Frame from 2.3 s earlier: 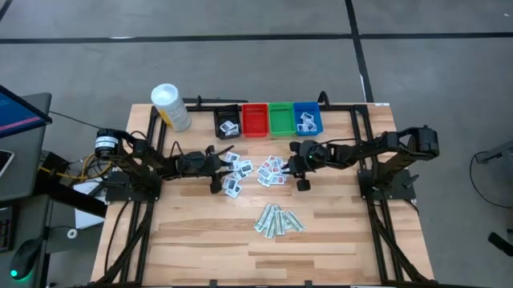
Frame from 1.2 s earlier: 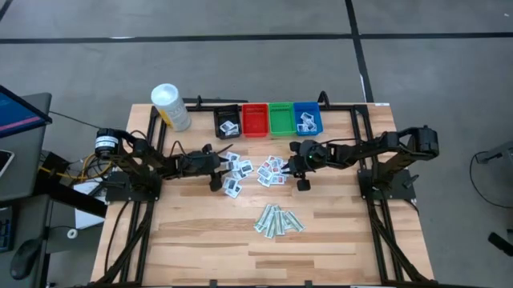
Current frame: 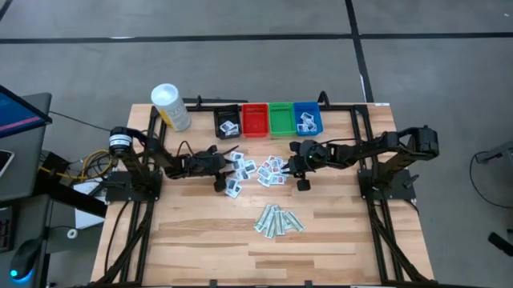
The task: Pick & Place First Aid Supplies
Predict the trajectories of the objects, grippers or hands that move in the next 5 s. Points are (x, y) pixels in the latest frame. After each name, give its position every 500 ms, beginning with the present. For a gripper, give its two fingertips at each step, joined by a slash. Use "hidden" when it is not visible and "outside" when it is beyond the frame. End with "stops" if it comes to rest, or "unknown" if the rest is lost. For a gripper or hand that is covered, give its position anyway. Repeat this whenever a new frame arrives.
white square packet: (238, 165) (240, 165) (240, 164) (241, 164) (241, 164) (241, 164) (241, 164) (241, 164) (242, 160) (240, 149) (228, 121)
robot's left gripper: (231, 165)/(233, 173) (232, 166)/(234, 173) (233, 170)/(233, 172) (236, 171)/(236, 171) (237, 169)/(237, 172) (236, 163)/(237, 171) (233, 166)/(234, 172) (232, 169)/(232, 169) (238, 170)/(238, 170) (237, 146)/(237, 146) (224, 121)/(225, 122)

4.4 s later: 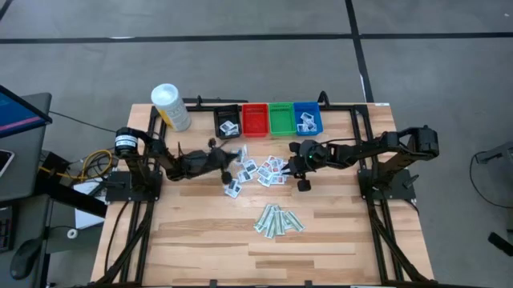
white square packet: (242, 154) (230, 127) (225, 118) (225, 120) stops
white square packet: (237, 158) (237, 158) (237, 158) (237, 158) (237, 158) (237, 158) (237, 158) (238, 158) (238, 158) (238, 157) (234, 140)
robot's left gripper: (240, 154)/(240, 155) (226, 125)/(227, 125) (226, 122)/(228, 123) (235, 128)/(237, 130) (241, 150)/(243, 155) (238, 151)/(240, 160) (236, 157)/(237, 165) (235, 160)/(237, 167) (235, 162)/(236, 164) (236, 163)/(236, 163) (238, 145)/(238, 146)

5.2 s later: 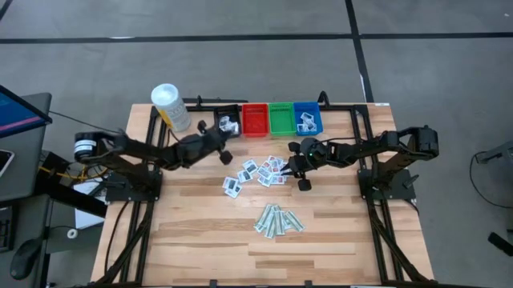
white square packet: (232, 128) (225, 116) (225, 120) stops
robot's left gripper: (232, 131)/(232, 132) (225, 118)/(226, 119) (228, 119)/(230, 121) (227, 118)/(230, 121) (227, 118)/(231, 122) (238, 135)/(241, 140) (240, 170)/(241, 175) (238, 177)/(238, 182) (236, 175)/(236, 184) stops

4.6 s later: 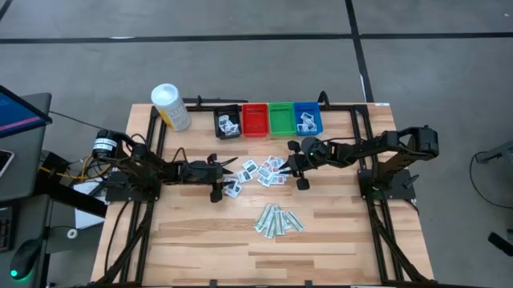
white square packet: (230, 182) (234, 181) (237, 180) (239, 180) (239, 179) (236, 159) (229, 132) (228, 120) (231, 122) stops
robot's left gripper: (233, 174)/(234, 182) (235, 176)/(236, 184) (237, 178)/(238, 184) (237, 181)/(238, 183) (239, 180)/(239, 181) (240, 164)/(241, 165) (224, 123)/(225, 124) (225, 116)/(226, 117) (227, 116)/(230, 118) (238, 125)/(241, 129) (251, 156)/(251, 160)

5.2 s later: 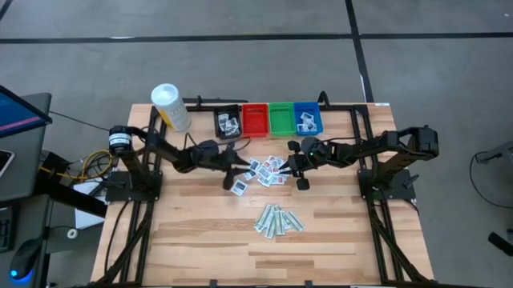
white square packet: (239, 188) (239, 188) (239, 188) (239, 188) (239, 188) (239, 186) (238, 185) (236, 185) (236, 180) (234, 157) (231, 134)
robot's left gripper: (251, 166)/(251, 171) (245, 186)/(244, 191) (245, 185)/(244, 190) (244, 184)/(244, 189) (243, 183)/(242, 192) (240, 180)/(240, 188) (236, 181)/(236, 188) (236, 184)/(236, 186) (240, 183)/(240, 184) (242, 155)/(242, 157) (229, 118)/(230, 119)

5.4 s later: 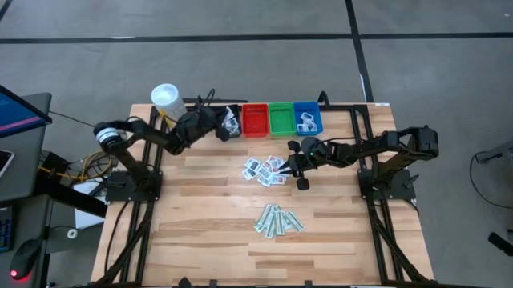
robot's left gripper: (227, 111)/(228, 112) (230, 108)/(231, 110) (228, 108)/(232, 112) (241, 143)/(243, 149) (247, 171)/(246, 178) (254, 165)/(254, 172) (252, 154)/(253, 161) (251, 148)/(252, 155) (250, 151)/(251, 158) (247, 162)/(248, 169) (246, 152)/(247, 159)
robot's right gripper: (279, 174)/(278, 171) (279, 174)/(278, 171) (279, 174)/(278, 171) (279, 174)/(278, 170) (275, 170)/(275, 167) (277, 174)/(276, 171) (273, 163)/(273, 160) (273, 161)/(273, 158) (274, 173)/(274, 170) (269, 171)/(269, 168) (269, 169)/(270, 166)

